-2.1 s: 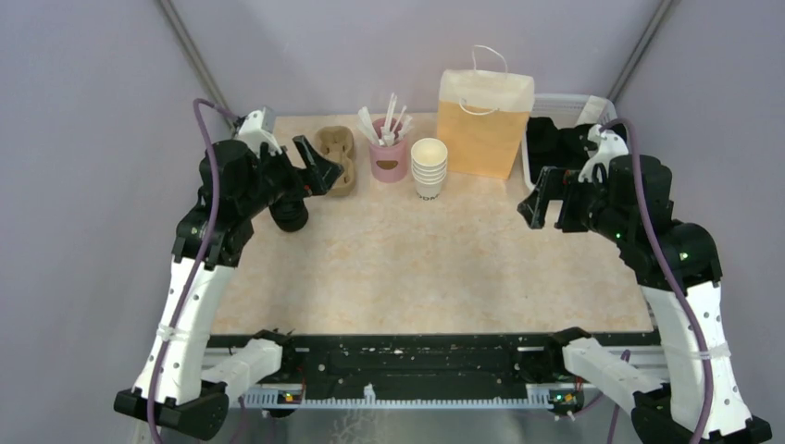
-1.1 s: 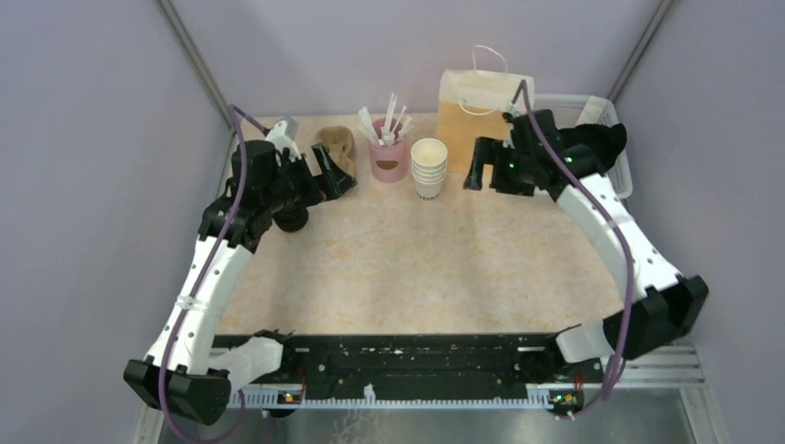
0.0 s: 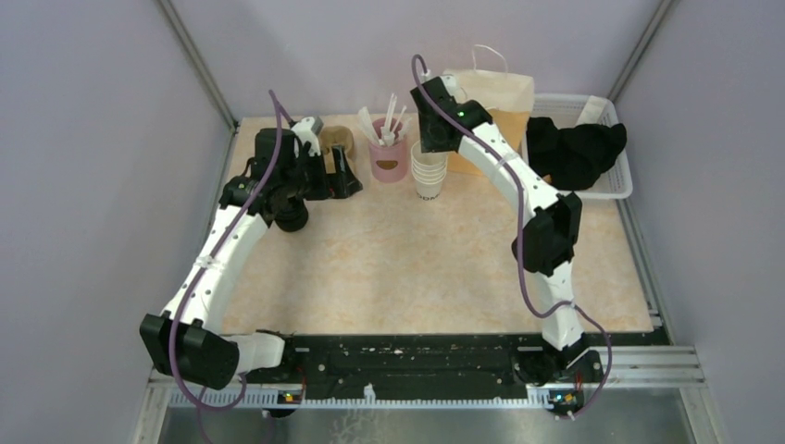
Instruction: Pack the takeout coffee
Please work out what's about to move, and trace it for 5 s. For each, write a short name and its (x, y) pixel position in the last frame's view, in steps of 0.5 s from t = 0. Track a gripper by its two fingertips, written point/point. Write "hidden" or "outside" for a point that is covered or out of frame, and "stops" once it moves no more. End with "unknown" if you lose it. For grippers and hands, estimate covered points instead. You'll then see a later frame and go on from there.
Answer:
white paper coffee cup: (428, 161) (428, 161) (424, 161) (424, 157) (433, 144) (437, 132) (419, 241) (423, 268) stops
robot's left gripper: (329, 186)/(361, 185) (331, 187)/(362, 185) (331, 187)/(362, 186) (331, 185)/(363, 184) (334, 183)/(365, 181) (338, 184)/(367, 180) (328, 211)/(358, 205) (319, 226)/(351, 213) (272, 222)/(300, 205) (266, 217)/(286, 206) (264, 214)/(280, 206)
robot's right gripper: (432, 147)/(447, 146) (433, 153)/(445, 152) (439, 150)/(440, 150) (441, 146)/(441, 146) (448, 135)/(448, 135) (457, 120)/(457, 120) (436, 221)/(436, 221) (439, 251)/(439, 251) (434, 248)/(439, 245) (439, 224)/(455, 218) (443, 225)/(458, 218)

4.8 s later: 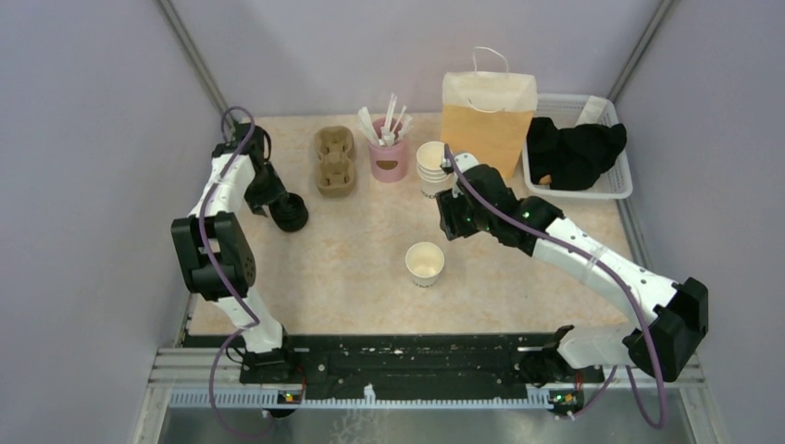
black cup lid: (290, 210) (290, 209) (292, 202) (341, 177) (378, 169) (393, 172) (395, 174) (395, 174) (395, 174) (411, 191) (431, 241)
robot's left gripper: (265, 214)/(281, 205) (266, 213)/(278, 208) (270, 208)/(274, 207) (316, 179)/(317, 177) (385, 178)/(385, 175) (393, 186)/(392, 183) (395, 186)/(394, 184) (395, 186)/(395, 183) (397, 188)/(396, 184) (385, 211)/(390, 189) (347, 239)/(372, 222)
robot's right gripper: (443, 224)/(458, 217) (443, 224)/(459, 218) (443, 221)/(458, 214) (426, 215)/(456, 206) (411, 178)/(419, 185) (403, 173)/(403, 182) (401, 171)/(401, 179) (396, 169)/(397, 178) (396, 170)/(397, 178) (404, 181)/(412, 188) (412, 248)/(439, 239)

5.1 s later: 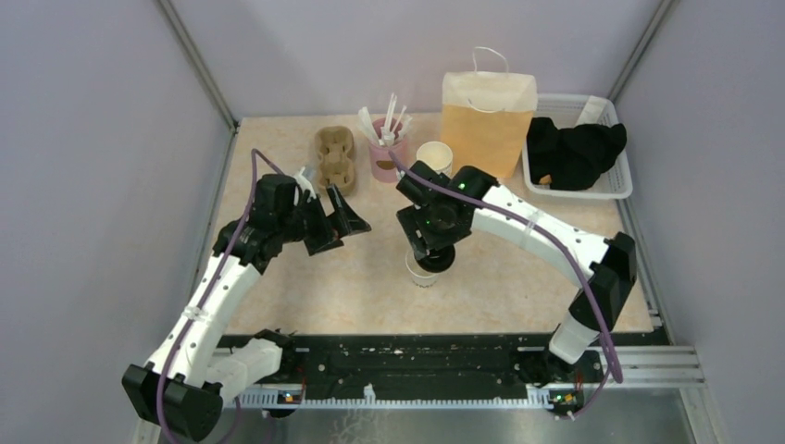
robot's left gripper: (343, 241)/(369, 226) (342, 247)/(369, 234) (343, 247)/(369, 235) (342, 247)/(369, 236) (343, 247)/(369, 236) (346, 248)/(372, 236) (390, 263)/(402, 254) (398, 266)/(406, 259) stops
robot's right gripper: (421, 255)/(447, 243) (419, 259)/(444, 245) (411, 260)/(436, 246) (410, 260)/(436, 246) (411, 263)/(437, 248) (405, 257)/(435, 239) (446, 248)/(463, 253) (448, 249)/(453, 252) (444, 252)/(448, 255) stops

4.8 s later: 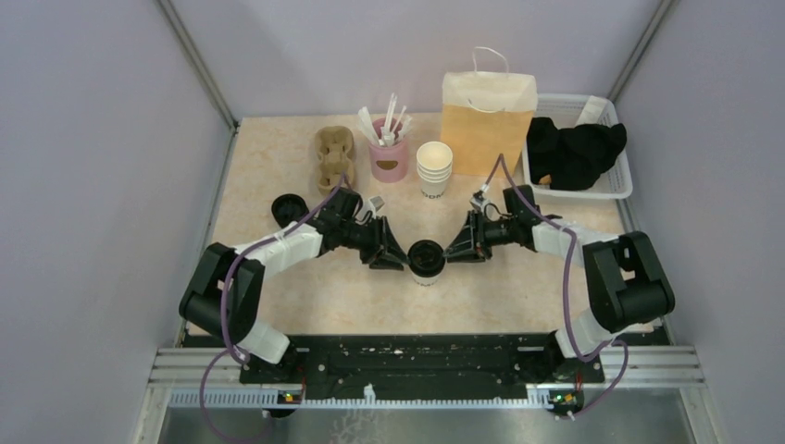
robot's left gripper: (402, 267)/(409, 262) (391, 264)/(407, 255) (405, 243)/(425, 233) (412, 245)/(427, 239) (412, 249)/(423, 245) (409, 254)/(417, 250) (404, 255)/(415, 250) (397, 267)/(417, 258) (403, 273)/(417, 267) (385, 252)/(411, 246) (352, 257)/(381, 250)
robot's right gripper: (444, 256)/(448, 260) (447, 245)/(456, 250) (439, 259)/(453, 267) (429, 264)/(440, 272) (436, 266)/(442, 273) (436, 268)/(440, 275) (434, 263)/(443, 271) (435, 260)/(450, 269) (437, 271)/(444, 278) (426, 255)/(454, 248) (417, 277)/(445, 257)

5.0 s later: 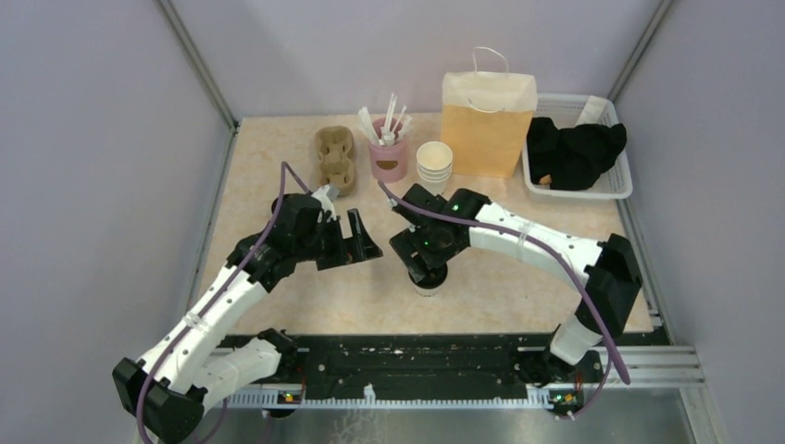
white paper coffee cup: (427, 274) (427, 274) (462, 247) (509, 222) (486, 231) (481, 234) (484, 241) (489, 248) (490, 254) (489, 255) (483, 252)
black cup lid: (427, 270) (427, 270) (463, 242) (512, 215) (503, 224) (501, 229) (506, 237) (509, 246) (510, 256) (509, 260) (505, 252)
robot's left gripper: (351, 258)/(381, 251) (350, 260)/(380, 252) (350, 260)/(380, 253) (352, 259)/(382, 252) (342, 227)/(373, 215) (375, 235)/(401, 225) (437, 262)/(454, 256) (456, 263)/(467, 257) (455, 263)/(469, 255) (464, 246)/(479, 240) (462, 252)/(472, 247)
robot's right gripper: (417, 277)/(445, 258) (416, 279)/(441, 261) (439, 254)/(463, 243) (499, 211)/(530, 210) (490, 183)/(528, 181) (480, 199)/(514, 204) (492, 219)/(513, 228) (494, 225)/(507, 230) (503, 226)/(529, 237) (501, 243)/(520, 256) (495, 238)/(508, 246)

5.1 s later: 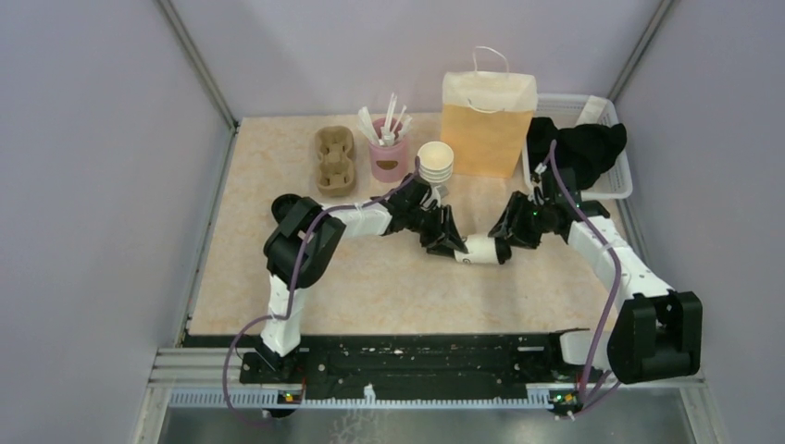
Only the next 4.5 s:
black cup lid: (503, 249) (492, 240) (488, 238) (490, 244) hidden hidden hidden hidden hidden hidden
robot's left gripper: (457, 256)/(467, 251) (447, 268)/(461, 261) (428, 262)/(453, 257) (416, 257)/(443, 255) (407, 255)/(436, 253) (392, 242)/(420, 244) (381, 242)/(407, 245) (377, 237)/(403, 240) stops
robot's right gripper: (489, 234)/(502, 241) (464, 234)/(483, 242) (477, 220)/(498, 247) (475, 231)/(490, 262) (475, 234)/(492, 261) (491, 205)/(522, 213) (490, 199)/(524, 204) (483, 200)/(516, 206) (479, 207)/(513, 212) (481, 215)/(515, 220)

